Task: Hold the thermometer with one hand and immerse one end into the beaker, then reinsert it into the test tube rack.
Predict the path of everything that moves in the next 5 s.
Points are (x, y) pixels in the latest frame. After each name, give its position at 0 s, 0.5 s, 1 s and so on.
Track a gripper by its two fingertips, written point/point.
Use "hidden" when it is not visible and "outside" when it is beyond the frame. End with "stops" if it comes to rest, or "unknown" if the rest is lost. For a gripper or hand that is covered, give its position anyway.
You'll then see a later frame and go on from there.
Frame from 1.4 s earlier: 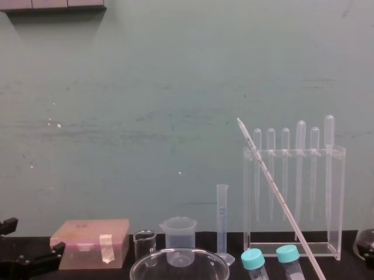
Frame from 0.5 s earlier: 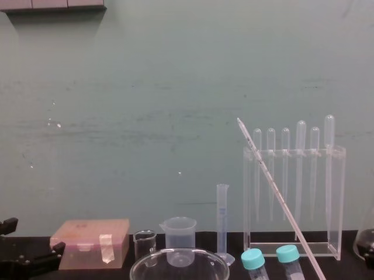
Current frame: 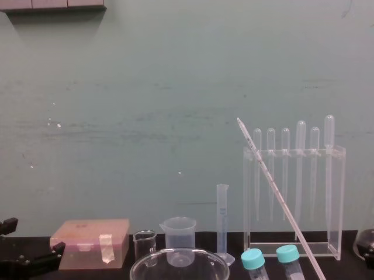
glass thermometer with red bulb: (296, 228) (296, 228) (296, 228) (296, 228) (296, 228) (296, 228) (296, 228) (296, 228) (296, 228) (319, 192) (335, 124)
right gripper: (368, 261)/(360, 248) (348, 222)/(355, 209) (328, 183)/(350, 169) (301, 171)/(330, 157) (270, 176)/(299, 164) (238, 181)/(269, 170) (241, 180)/(268, 171) (248, 178)/(264, 172) (256, 176)/(259, 173) (290, 130)/(293, 128) (310, 103)/(313, 101)

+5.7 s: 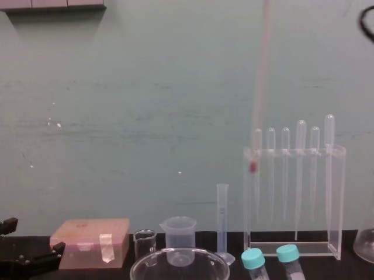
glass thermometer with red bulb: (266, 16) (176, 105) (171, 177) (174, 196) (174, 199) stops
right gripper: outside (155, 22)/(159, 20) (148, 114)/(152, 111) (151, 134)/(154, 131) (150, 137)/(154, 134) (150, 139)/(153, 136) stops

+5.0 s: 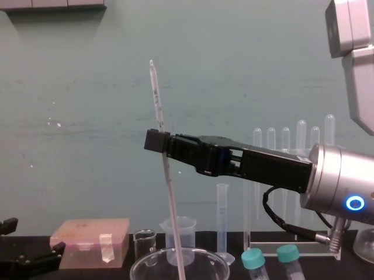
glass thermometer with red bulb: (172, 201) (170, 200) (170, 201) (170, 201) (170, 201) (171, 201) (172, 201) (174, 192) (178, 179) (215, 112) (275, 9)
right gripper: (148, 140)/(151, 137) (146, 140)/(150, 138) (146, 141)/(150, 138) (146, 141)/(150, 138) (146, 141)/(150, 138) (147, 141)/(150, 138) (148, 142)/(151, 139) (150, 131)/(154, 129) (155, 113)/(158, 111) outside outside

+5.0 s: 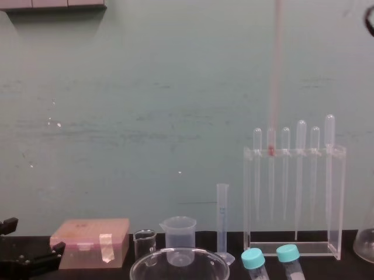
glass thermometer with red bulb: (279, 2) (330, 73) (351, 138) (330, 154) (320, 189) (320, 206) (320, 210) (315, 215) (302, 226) stops
right gripper: outside outside (331, 67)/(335, 66) (310, 90)/(314, 88) (296, 131)/(300, 129) (294, 150)/(297, 147) (291, 153)/(297, 150) (284, 153)/(299, 147) (286, 156)/(308, 146) (370, 168)/(373, 157) outside

